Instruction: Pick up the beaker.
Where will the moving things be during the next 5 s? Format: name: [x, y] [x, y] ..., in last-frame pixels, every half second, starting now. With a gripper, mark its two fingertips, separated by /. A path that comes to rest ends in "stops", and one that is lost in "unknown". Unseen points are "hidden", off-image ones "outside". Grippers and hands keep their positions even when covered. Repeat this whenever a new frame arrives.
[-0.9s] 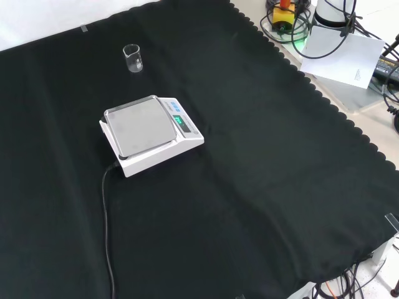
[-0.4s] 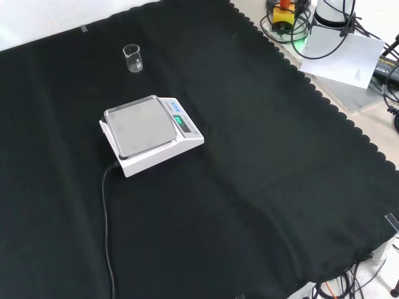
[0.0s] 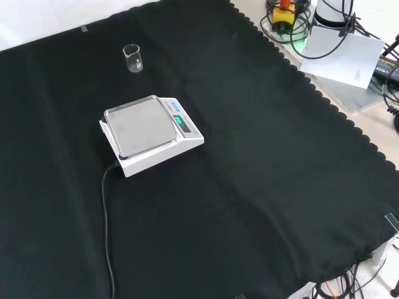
robot gripper: outside outside [148, 5]/[176, 7] [136, 13]/[162, 14] [124, 21]/[148, 21] [115, 29]/[142, 32] [108, 39]/[147, 47] [107, 49]/[146, 57] [109, 58]/[144, 63] [115, 58]/[145, 59] [122, 56]/[147, 54]

